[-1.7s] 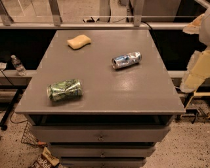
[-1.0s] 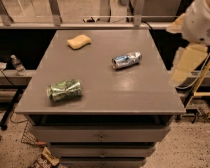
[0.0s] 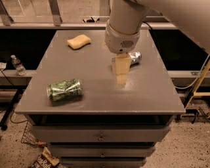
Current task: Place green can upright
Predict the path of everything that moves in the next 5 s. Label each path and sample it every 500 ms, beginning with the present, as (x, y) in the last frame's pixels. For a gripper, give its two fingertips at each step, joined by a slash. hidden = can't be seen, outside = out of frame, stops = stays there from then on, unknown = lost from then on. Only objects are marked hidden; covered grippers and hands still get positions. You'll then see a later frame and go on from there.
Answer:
green can: (65, 90) (65, 90) (65, 90) (65, 90) (65, 90) (65, 90) (65, 90) (65, 88) (64, 85) (65, 78) (65, 78)
robot gripper: (121, 86)/(105, 46) (107, 89)/(91, 51) (93, 92)/(78, 56) (81, 96)/(67, 61) (72, 102)/(61, 66) (67, 105)/(58, 69) (63, 104)/(57, 75) (60, 100)/(57, 79) (60, 95)/(58, 75) (60, 88)/(56, 68) (60, 87)/(56, 67)

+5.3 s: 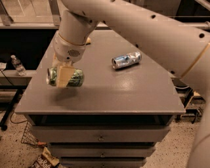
green can: (65, 77) (69, 75) (70, 80) (74, 72) (72, 73) (71, 73) (73, 73) (73, 74) (74, 75) (73, 76) (72, 76)
robot gripper: (60, 87)/(55, 66) (62, 84)/(60, 61) (61, 88)/(61, 65) (65, 79)/(69, 57) (62, 78)/(69, 57) (61, 76)/(70, 57) (63, 74)/(74, 57) (63, 76)/(75, 59) (63, 77)/(76, 61) (62, 78)/(75, 61) (61, 78)/(74, 61)

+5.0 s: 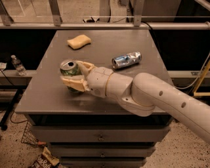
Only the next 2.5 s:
robot gripper: (61, 78)/(74, 61) (60, 78)/(73, 62) (57, 80)/(72, 62) (55, 91)/(80, 57) (66, 97)/(95, 58) (85, 101)/(112, 62)

